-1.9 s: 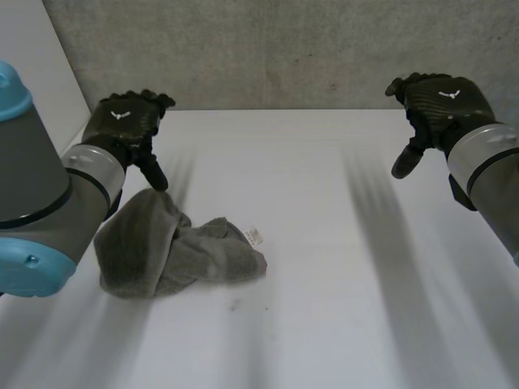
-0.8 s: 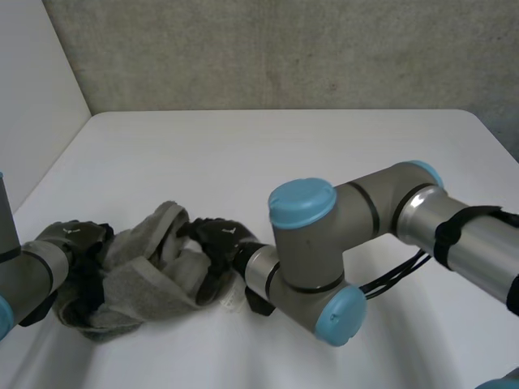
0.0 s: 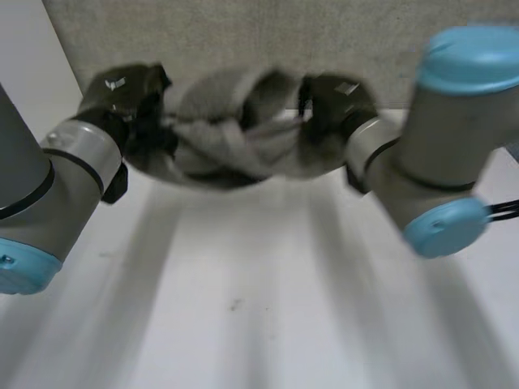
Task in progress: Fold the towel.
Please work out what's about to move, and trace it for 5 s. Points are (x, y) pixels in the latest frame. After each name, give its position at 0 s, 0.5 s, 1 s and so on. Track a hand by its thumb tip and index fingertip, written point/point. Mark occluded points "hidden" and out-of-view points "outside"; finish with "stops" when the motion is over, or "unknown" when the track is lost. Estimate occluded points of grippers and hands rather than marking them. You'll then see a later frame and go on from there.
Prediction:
grey towel: (234, 134) (288, 247) (304, 255) (304, 255) (299, 255) (267, 252) (259, 251) (259, 251) (263, 253) (277, 252) (291, 246)
left robot hand: (168, 143)/(165, 101) (236, 271)/(247, 223) (230, 292)/(248, 215) (262, 289)/(281, 230) (250, 269)/(263, 237) (158, 256)/(166, 240) (182, 227)/(192, 190) (206, 251)/(222, 214) (212, 254)/(229, 218) (239, 254)/(258, 212) (255, 236)/(272, 203)
right robot hand: (310, 136)/(302, 109) (341, 233)/(324, 203) (389, 250)/(367, 184) (389, 268)/(364, 198) (384, 288)/(361, 219) (379, 285)/(359, 226) (351, 253)/(323, 206) (273, 266)/(259, 224) (282, 256)/(269, 225) (333, 253)/(313, 221) (362, 243)/(338, 208)

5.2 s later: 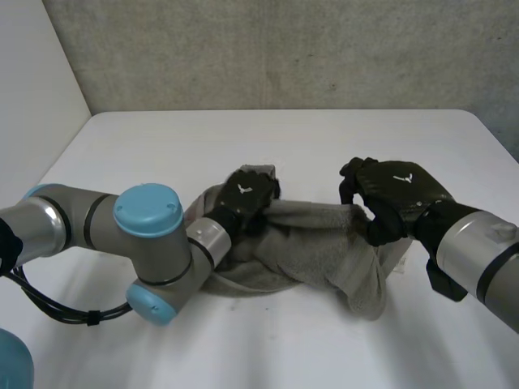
grey towel: (296, 243) (272, 163) (272, 176) (276, 217) (277, 218) (277, 218) (277, 218) (273, 215) (267, 194) (268, 169) (265, 154)
left robot hand: (260, 228)/(276, 199) (223, 106)/(232, 77) (229, 222)/(239, 186) (249, 295)/(272, 229) (248, 265)/(267, 208) (247, 235)/(262, 188) (234, 207)/(246, 170) (173, 191)/(181, 165) (85, 140)/(95, 111) (65, 63)/(76, 31) (117, 75)/(124, 53)
right robot hand: (371, 237)/(346, 202) (369, 108)/(356, 77) (367, 208)/(348, 178) (389, 273)/(364, 232) (393, 275)/(368, 233) (397, 276)/(372, 235) (400, 275)/(377, 235) (404, 266)/(383, 232) (460, 150)/(444, 122) (488, 36)/(475, 11) (440, 66)/(428, 42)

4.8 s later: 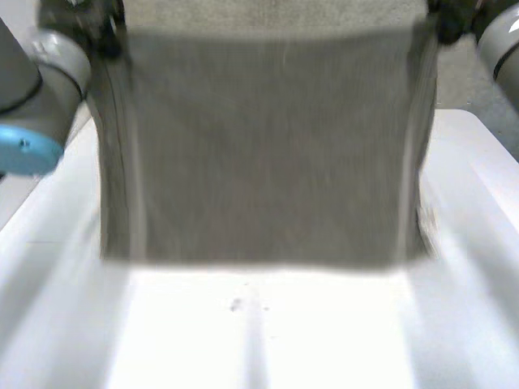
grey towel: (264, 150) (266, 160) (269, 171) (272, 182) (282, 217) (292, 253) (287, 229) (284, 219) (293, 220) (342, 227) (323, 229)
left robot hand: (114, 53)/(121, 31) (122, 108)/(130, 85) (131, 162)/(139, 140) (139, 216)/(148, 194) (126, 265)/(142, 240) (113, 313)/(135, 286) (153, 212)/(166, 188) (161, 200)/(176, 149) (161, 199)/(172, 125) (160, 219)/(168, 143) (159, 230)/(167, 152)
right robot hand: (446, 39)/(434, 16) (431, 106)/(420, 82) (417, 172)/(406, 147) (402, 239)/(392, 213) (457, 269)/(433, 240) (511, 298)/(474, 267) (429, 200)/(409, 175) (418, 193)/(398, 146) (431, 215)/(413, 154) outside (272, 226)/(247, 190)

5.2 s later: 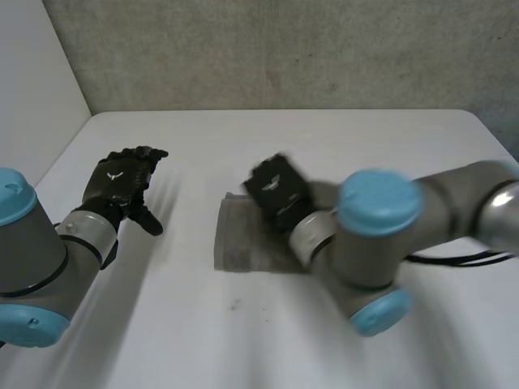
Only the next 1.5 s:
right robot hand: (272, 226)/(247, 190) (311, 227)/(277, 175) (393, 228)/(376, 199) (298, 238)/(272, 186)

